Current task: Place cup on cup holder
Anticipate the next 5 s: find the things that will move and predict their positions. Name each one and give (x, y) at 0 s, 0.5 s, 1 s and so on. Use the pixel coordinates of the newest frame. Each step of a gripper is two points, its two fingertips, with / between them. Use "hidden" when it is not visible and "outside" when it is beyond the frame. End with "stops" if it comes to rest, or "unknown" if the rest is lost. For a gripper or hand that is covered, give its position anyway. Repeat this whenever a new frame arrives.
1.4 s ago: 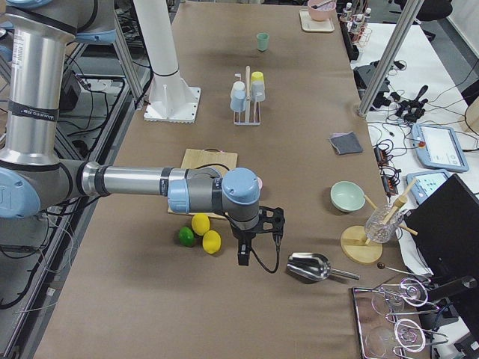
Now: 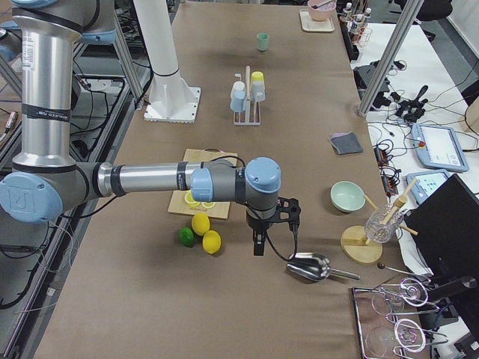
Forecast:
robot's left gripper: outside/(268, 5) outside/(268, 5) outside/(268, 5) outside/(268, 5) (270, 2)/(269, 8) (277, 13)/(276, 19) (285, 16)/(284, 23) (293, 14)/(293, 22) (301, 13)/(302, 22) (300, 15)/(301, 25) (294, 23)/(295, 33)
robot's right gripper: (259, 226)/(259, 252) (272, 213)/(273, 238) (280, 196)/(281, 218) (283, 190)/(283, 211) (285, 189)/(283, 209) (287, 190)/(284, 209) (288, 181)/(286, 200) (284, 175)/(283, 193) (277, 178)/(276, 196) (273, 182)/(272, 200) (269, 180)/(268, 198)

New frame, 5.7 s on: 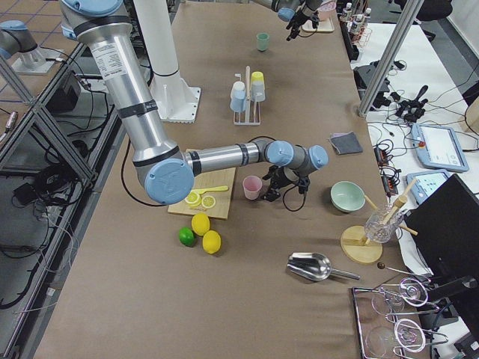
pink cup: (252, 187) (252, 187) (252, 187) (251, 187) (251, 186) (251, 186) (255, 186) (260, 185) (268, 179) (277, 174) (285, 168)
robot's left gripper: (286, 33)/(286, 44) (281, 40)/(281, 50) (277, 43)/(273, 53) (272, 41)/(267, 50) (271, 38)/(265, 46) (270, 38)/(263, 46) (270, 40)/(262, 47) (268, 42)/(260, 50) (267, 43)/(259, 50) stops
robot's right gripper: (263, 180)/(262, 198) (259, 181)/(258, 199) (256, 183)/(255, 201) (254, 183)/(252, 201) (251, 186)/(249, 200) (251, 186)/(249, 199) (254, 185)/(253, 198) (263, 184)/(262, 198) (272, 182)/(273, 197) (281, 172)/(284, 187) (288, 162)/(292, 177)

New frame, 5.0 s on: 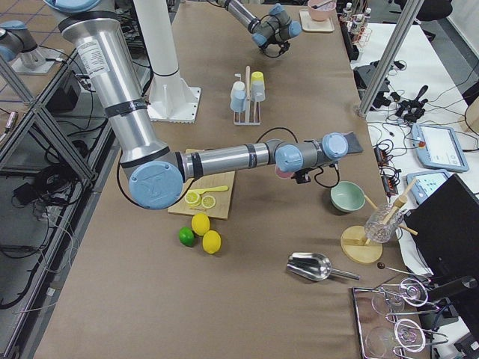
pink cup: (285, 168) hidden hidden hidden (294, 145) (294, 138) (294, 130) (291, 120) (288, 110) (286, 100) (282, 96)
green cup: (263, 43) (268, 37) (272, 33) (284, 26) (297, 18) (306, 11) (314, 4) (316, 3) (317, 2) (317, 2) (313, 12)
robot's left gripper: (263, 44)/(258, 50) (267, 39)/(262, 45) (274, 33)/(270, 40) (286, 28)/(282, 35) (299, 24)/(296, 32) (313, 16)/(311, 23) (321, 5)/(321, 11) (325, 2)/(325, 5) (323, 13)/(322, 14) (324, 3)/(322, 0) (320, 12)/(318, 9)
robot's right gripper: (288, 162)/(292, 177) (291, 151)/(298, 165) (292, 143)/(302, 156) (292, 141)/(303, 153) (292, 134)/(304, 145) (290, 129)/(305, 138) (289, 120)/(305, 126) (284, 112)/(300, 116) (280, 103)/(295, 105) (277, 92)/(291, 92) (272, 87)/(286, 86)

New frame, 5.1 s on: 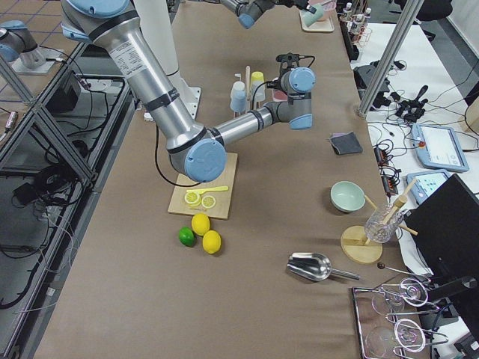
pink cup: (281, 96) (276, 94) (273, 91) (270, 87) (267, 87) (263, 90) (260, 93) (257, 93) (257, 91) stops
green cup: (312, 14) (299, 28) (288, 34) (278, 40) (265, 47) (258, 51) (253, 55) (249, 57) (249, 59) (248, 60) (247, 62)
robot's left gripper: (316, 19)/(314, 16) (300, 36)/(297, 33) (286, 45)/(284, 42) (282, 45)/(278, 43) (267, 52)/(263, 50) (258, 57)/(254, 56) (254, 58)/(249, 57) (255, 61)/(251, 60) (255, 61)/(251, 60) (254, 63)/(250, 63) (253, 64)/(249, 64)
robot's right gripper: (270, 86)/(285, 85) (263, 86)/(277, 84) (260, 83)/(273, 80) (258, 79)/(271, 76) (255, 80)/(268, 77) (252, 84)/(265, 81) (251, 85)/(264, 82) (245, 82)/(258, 79) (245, 79)/(257, 76) stops

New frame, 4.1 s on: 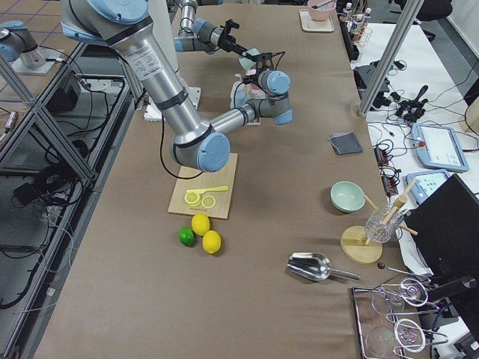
green cup: (249, 59) (248, 61) (246, 63) (245, 64) (243, 65) (242, 66) (239, 70) (234, 78) stops
robot's left gripper: (255, 61)/(251, 61) (253, 63)/(250, 63) (252, 64)/(249, 64) (251, 66)/(247, 66) (249, 68)/(245, 68) (247, 69)/(243, 69) (247, 67)/(242, 68) (251, 60)/(247, 59) (266, 49)/(261, 48) (282, 40)/(276, 39) (289, 35)/(284, 34)
robot's right gripper: (246, 78)/(259, 75) (247, 77)/(260, 75) (245, 76)/(258, 73) (244, 75)/(256, 72) (242, 76)/(254, 73) (240, 77)/(252, 75) (241, 77)/(253, 75) (243, 78)/(255, 76) (242, 76)/(254, 74) (238, 78)/(250, 76) (237, 80)/(249, 78)

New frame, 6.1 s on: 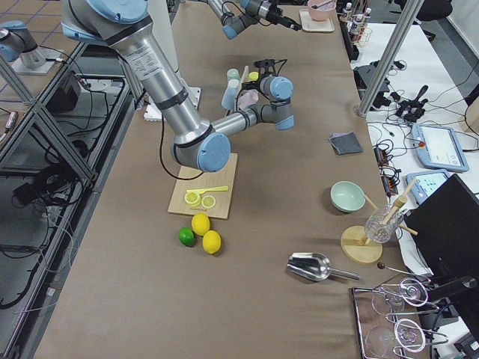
robot's left gripper: (300, 32)/(298, 33) (305, 30)/(304, 32) (304, 28)/(304, 32) (300, 27)/(302, 31) (296, 24)/(298, 29) (292, 21)/(295, 27) (289, 16)/(291, 22) (286, 11)/(287, 17) (282, 6)/(283, 11) (274, 5)/(275, 10) (264, 1)/(265, 7)
robot's right gripper: (245, 85)/(262, 82) (250, 98)/(268, 96) (251, 120)/(270, 119) (251, 142)/(271, 144) (254, 155)/(274, 160) (264, 166)/(283, 174) (277, 166)/(296, 178) (293, 179)/(309, 193) (290, 189)/(302, 206) (283, 196)/(287, 216) (273, 207)/(272, 228)

